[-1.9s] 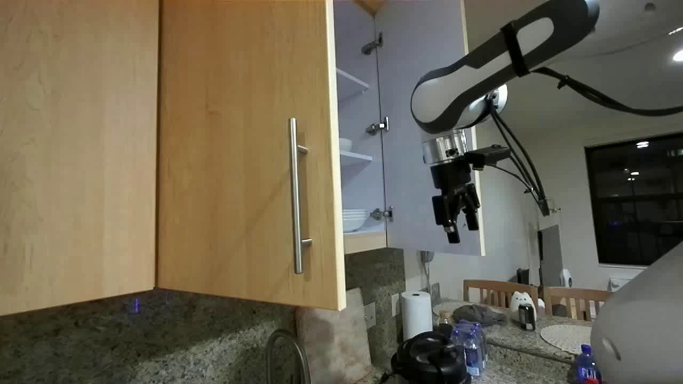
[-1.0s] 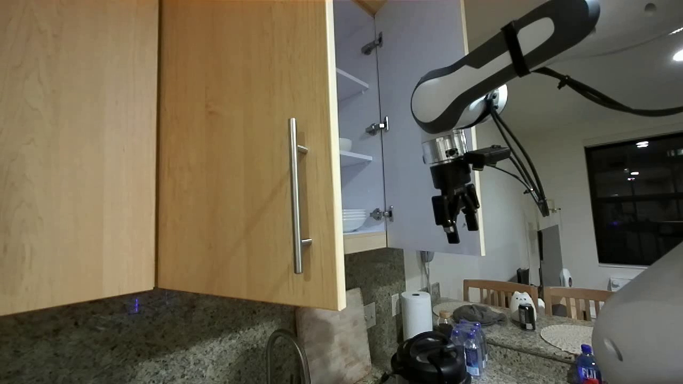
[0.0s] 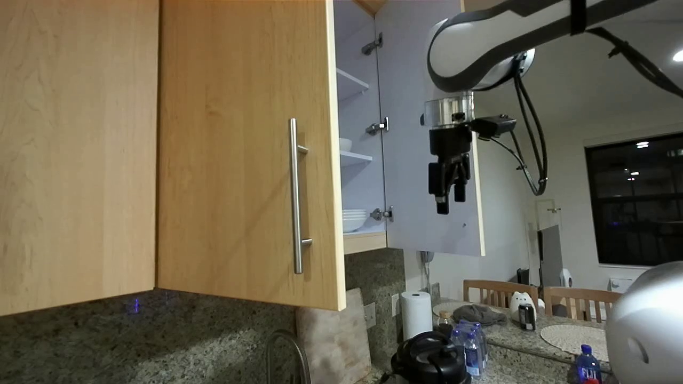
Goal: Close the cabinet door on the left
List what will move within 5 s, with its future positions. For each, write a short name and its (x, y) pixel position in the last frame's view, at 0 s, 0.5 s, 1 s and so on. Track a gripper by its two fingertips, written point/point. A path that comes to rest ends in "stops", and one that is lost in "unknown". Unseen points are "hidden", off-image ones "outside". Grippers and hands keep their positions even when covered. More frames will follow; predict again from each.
gripper: (460, 201)/(444, 213) (454, 168)/(440, 181) (447, 123)/(440, 141) (413, 115)/(416, 132) (407, 130)/(399, 143) (404, 138)/(387, 149) (395, 138)/(380, 151) (399, 124)/(386, 137) (390, 113)/(380, 128) (368, 95)/(363, 111) (339, 94)/(339, 109)

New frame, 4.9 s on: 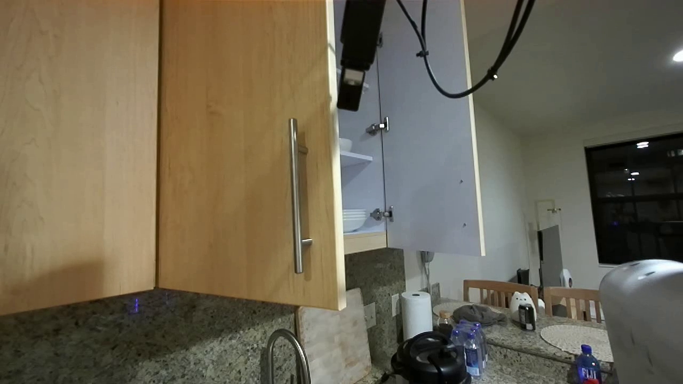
light wooden cabinet door with steel handle: (249, 149) (249, 149) (250, 149) (255, 147) (259, 144) (257, 141) (250, 139) (246, 138) stops
gripper: (348, 92)/(347, 107) (317, 101)/(318, 115) (308, 112)/(307, 127) (326, 107)/(324, 125) (340, 124)/(336, 139) (338, 135)/(327, 151) (333, 149)/(319, 167) (323, 149)/(309, 167) (329, 131)/(313, 150) (339, 174)/(323, 193) (371, 208)/(351, 229)

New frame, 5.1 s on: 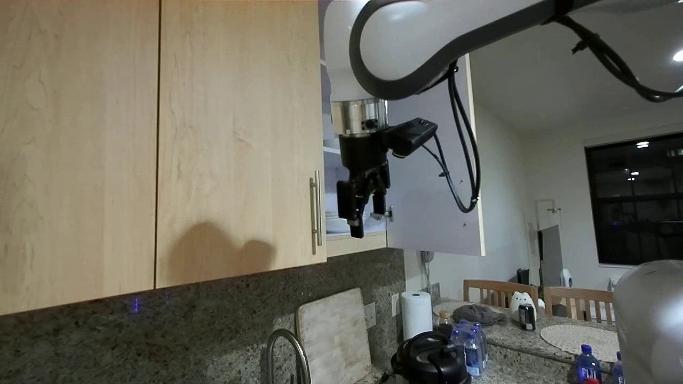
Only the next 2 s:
gripper: (380, 214)/(359, 235) (408, 221)/(382, 240) (434, 221)/(406, 237) (443, 228)/(414, 244) (445, 234)/(415, 249)

